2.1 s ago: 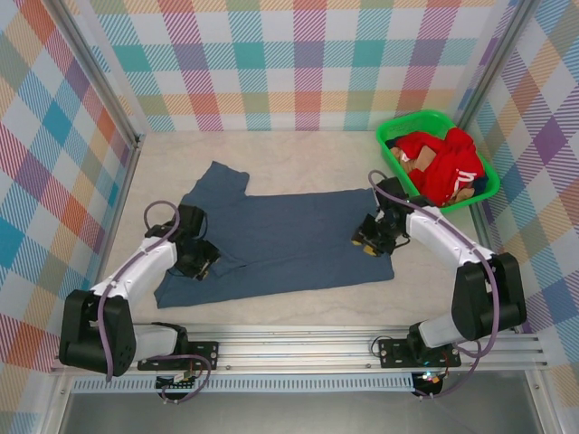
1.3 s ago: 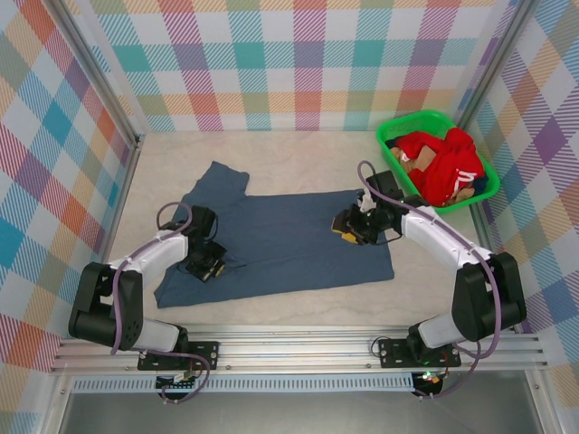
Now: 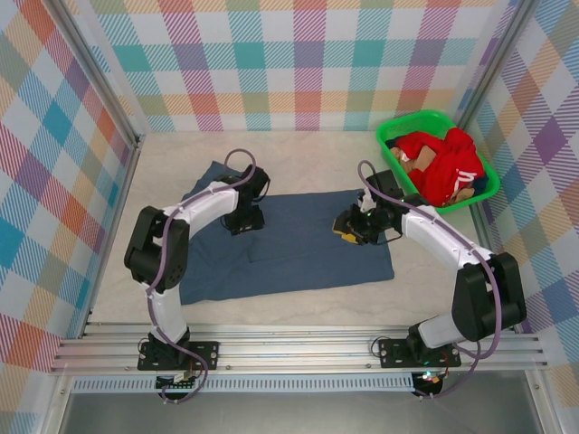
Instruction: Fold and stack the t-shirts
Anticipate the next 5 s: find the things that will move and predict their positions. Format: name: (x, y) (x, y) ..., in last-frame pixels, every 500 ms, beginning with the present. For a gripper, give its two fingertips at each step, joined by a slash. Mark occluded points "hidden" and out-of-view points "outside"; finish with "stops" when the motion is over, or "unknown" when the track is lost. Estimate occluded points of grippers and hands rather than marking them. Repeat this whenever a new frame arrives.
blue t-shirt: (266, 241) (266, 240) (267, 239) (270, 245) (272, 253) (272, 253) (272, 253) (272, 253) (272, 253) (268, 252) (261, 250)
robot's left gripper: (241, 231)/(253, 228) (198, 262)/(205, 257) (191, 268)/(197, 263) (197, 269)/(203, 265) (185, 265)/(196, 257) (200, 206)/(211, 197) (206, 199)/(216, 191) (206, 192)/(216, 184) (199, 209)/(208, 201) (180, 227)/(188, 221) (177, 213)/(186, 206)
robot's right gripper: (335, 230)/(342, 236) (362, 240)/(367, 243) (371, 256)/(375, 259) (378, 279)/(384, 283) (380, 240)/(390, 247) (385, 211)/(394, 217) (385, 202)/(392, 206) (385, 205)/(393, 211) (373, 205)/(382, 209) (366, 206)/(376, 210) (365, 198)/(375, 201)

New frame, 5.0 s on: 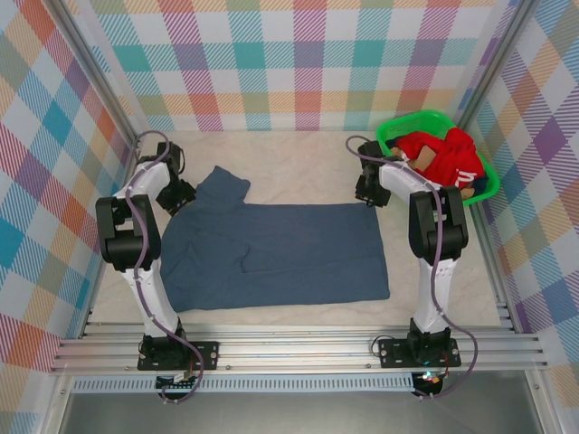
blue t-shirt: (261, 250) (261, 250) (261, 250) (261, 250) (261, 250) (261, 250) (261, 251) (269, 263) (269, 271) stops
robot's left gripper: (178, 211)/(187, 204) (186, 185)/(196, 177) (192, 180)/(202, 171) (207, 166)/(218, 158) (212, 171)/(220, 166) (217, 169)/(218, 169) (196, 182)/(196, 182) (171, 244)/(171, 244) (167, 277)/(167, 277) (166, 289)/(166, 289) (163, 288)/(170, 282)
robot's right gripper: (366, 198)/(376, 201) (370, 201)/(377, 204) (373, 202)/(373, 202) (373, 204)/(373, 204) (373, 207)/(373, 207) (372, 208)/(372, 208) (373, 202)/(373, 202) (382, 222)/(382, 222) (386, 233)/(386, 233) (385, 246)/(385, 246) (384, 247)/(393, 251)

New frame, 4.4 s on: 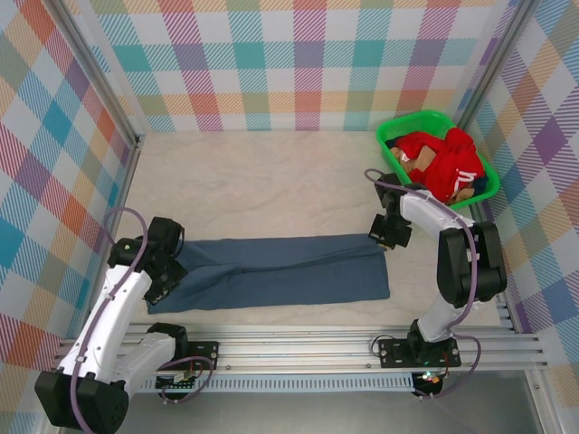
blue t-shirt: (269, 272) (268, 272) (267, 273) (266, 273) (266, 273) (266, 273) (266, 273) (266, 273) (267, 272) (279, 267) (288, 263)
robot's left gripper: (166, 288)/(166, 288) (166, 285)/(167, 285) (160, 259)/(171, 248) (159, 248)/(166, 239) (162, 248)/(164, 244) (167, 272)/(173, 264) (168, 273)/(172, 268) (171, 275)/(178, 267) (172, 274)/(177, 268) (187, 267)/(192, 261) (202, 264)/(208, 259)
robot's right gripper: (385, 245)/(385, 245) (384, 248)/(387, 249) (374, 237)/(380, 240) (357, 241)/(362, 244) (355, 234)/(360, 237) (355, 233)/(360, 236) (354, 233)/(359, 236) (354, 233)/(359, 236) (354, 235)/(359, 238) (373, 226)/(374, 227) (376, 218)/(381, 221)

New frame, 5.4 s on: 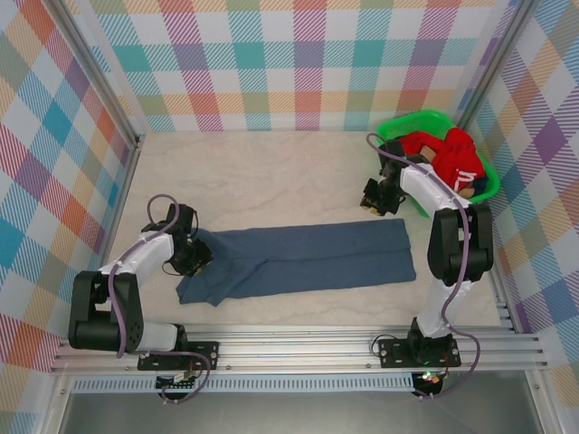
robot's left gripper: (200, 268)/(207, 263) (199, 264)/(203, 262) (202, 259)/(202, 259) (199, 258)/(199, 258) (199, 271)/(199, 271) (197, 282)/(206, 273) (202, 275)/(207, 270) (203, 269)/(203, 269) (204, 254)/(204, 254) (203, 246)/(203, 246) (198, 246)/(203, 242)

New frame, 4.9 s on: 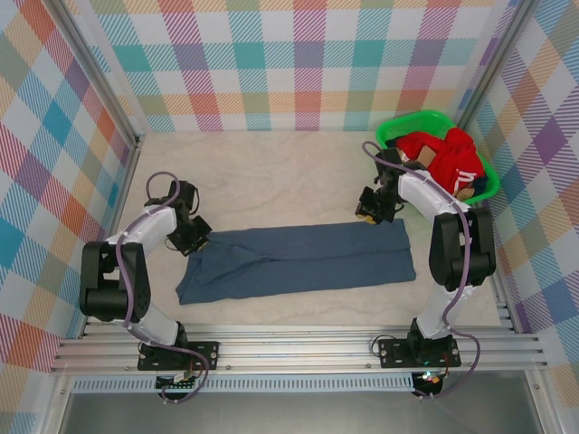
robot's left gripper: (201, 245)/(201, 244) (217, 236)/(227, 229) (236, 245)/(243, 242) (242, 248)/(242, 248) (243, 277)/(248, 274) (242, 267)/(247, 264) (256, 274)/(257, 274) (269, 278)/(269, 278) (253, 264)/(254, 264) (258, 282)/(259, 282) (254, 277)/(258, 275)
robot's right gripper: (360, 217)/(365, 219) (353, 216)/(361, 220) (324, 216)/(332, 222) (324, 218)/(331, 223) (325, 219)/(332, 224) (340, 226)/(344, 229) (355, 228)/(360, 231) stops

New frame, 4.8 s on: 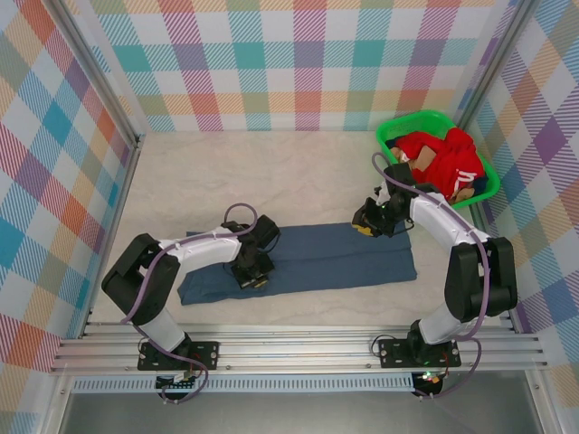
blue t-shirt: (298, 260) (300, 252) (302, 244) (303, 236) (301, 229) (301, 229) (304, 227) (307, 224) stops
robot's left gripper: (261, 283)/(261, 283) (233, 262)/(237, 259) (214, 251)/(216, 249) (253, 175)/(254, 173) (271, 150)/(277, 141) (241, 174)/(245, 167) (254, 185)/(257, 181) (277, 171)/(279, 167) (258, 187)/(267, 178) (264, 313)/(277, 308) (277, 303)/(281, 301)
robot's right gripper: (354, 225)/(359, 229) (364, 235)/(370, 238) (372, 244)/(378, 246) (360, 260)/(366, 265) (318, 258)/(325, 267) (310, 209)/(319, 214) (315, 221)/(322, 224) (320, 221)/(327, 226) (328, 213)/(338, 220) (345, 298)/(357, 303) (341, 304)/(352, 310)

